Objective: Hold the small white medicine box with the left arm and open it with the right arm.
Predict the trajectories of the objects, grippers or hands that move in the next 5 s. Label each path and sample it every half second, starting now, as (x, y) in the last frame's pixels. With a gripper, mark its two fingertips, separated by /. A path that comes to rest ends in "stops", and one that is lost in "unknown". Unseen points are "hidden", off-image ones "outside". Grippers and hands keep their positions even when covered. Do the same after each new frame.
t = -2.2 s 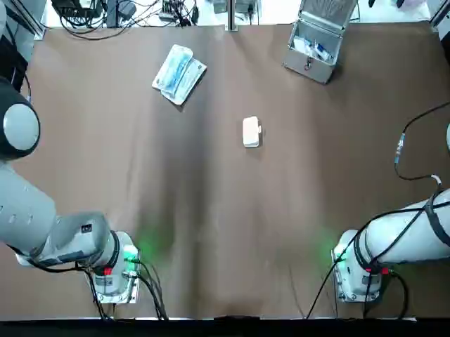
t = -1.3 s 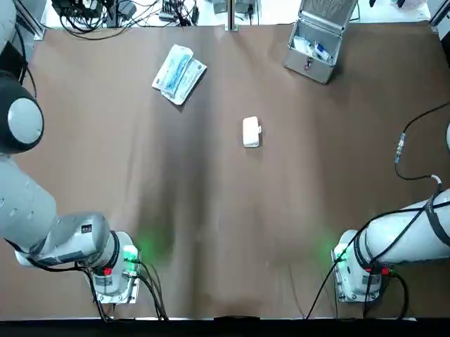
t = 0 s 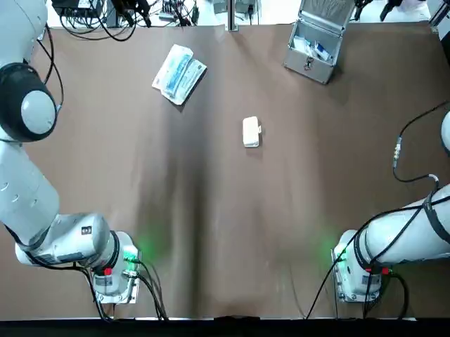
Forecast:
left gripper: (132, 25)/(150, 26) (148, 32)/(161, 34) (163, 38)/(172, 43) (180, 62)/(187, 53) (192, 88)/(201, 73) (203, 104)/(213, 86) (217, 118)/(226, 99) (231, 130)/(239, 110) (239, 135)/(246, 115) (243, 136)/(249, 118) (244, 136)/(249, 119)
right gripper: (356, 20)/(382, 20) (334, 46)/(355, 48) (312, 73)/(329, 77) (296, 82)/(311, 86) (288, 88)/(303, 92) (283, 95)/(296, 100) (279, 106)/(287, 109) (275, 116)/(278, 119) (271, 122)/(271, 124) (269, 127)/(270, 129) (265, 131)/(266, 133)

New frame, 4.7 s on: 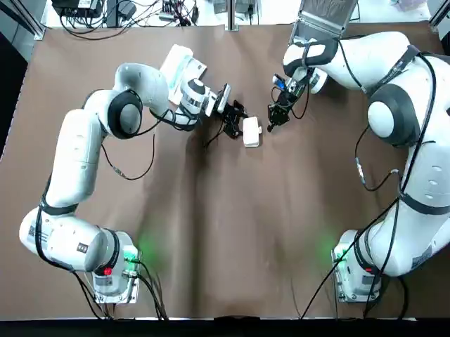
left gripper: (244, 136)/(249, 119) (243, 136)/(248, 119) (243, 136)/(248, 119) (243, 136)/(248, 119) (243, 136)/(248, 119) (242, 134)/(248, 117) (240, 132)/(246, 113) (238, 130)/(244, 109) (222, 123)/(230, 104) (192, 97)/(202, 80) (174, 75)/(186, 58)
right gripper: (269, 129)/(269, 131) (262, 133)/(263, 135) (259, 133)/(261, 135) (257, 132)/(259, 134) (254, 130)/(255, 132) (250, 128)/(251, 131) (246, 128)/(248, 131) (242, 128)/(244, 131) (239, 130)/(240, 133) (235, 134)/(237, 136) (234, 137)/(235, 140)

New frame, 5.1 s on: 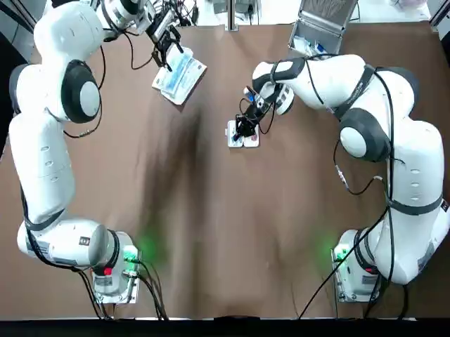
left gripper: (171, 70)/(183, 52) (162, 60)/(173, 40) (161, 50)/(168, 30) (164, 41)/(164, 24) (165, 32)/(159, 21) (160, 25)/(149, 19) (144, 21)/(144, 19) (118, 20)/(138, 19) (94, 19)/(118, 17) (78, 15)/(103, 13) (70, 12)/(97, 11)
right gripper: (233, 138)/(235, 140) (233, 139)/(234, 141) (233, 135)/(235, 137) (237, 126)/(239, 128) (256, 102)/(258, 104) (278, 74)/(283, 76) (295, 48)/(305, 50) (313, 24)/(331, 27) (339, 12)/(361, 15) (362, 9)/(386, 10) (376, 4)/(402, 5)

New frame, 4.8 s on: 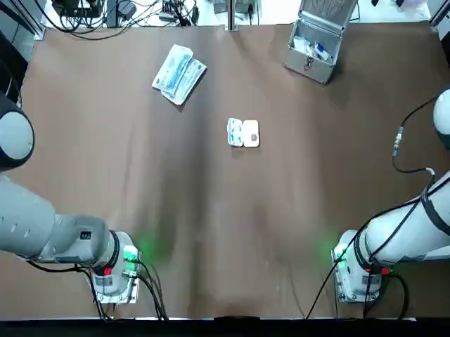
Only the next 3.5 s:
left gripper: (72, 13)/(98, 11) (68, 12)/(95, 11) (67, 12)/(94, 10) (71, 12)/(97, 10) (73, 11)/(100, 9) (78, 10)/(105, 8) (90, 10)/(116, 8) (91, 10)/(117, 8)
right gripper: (373, 6)/(399, 6) (380, 3)/(406, 2) (385, 1)/(411, 0) outside outside outside outside outside

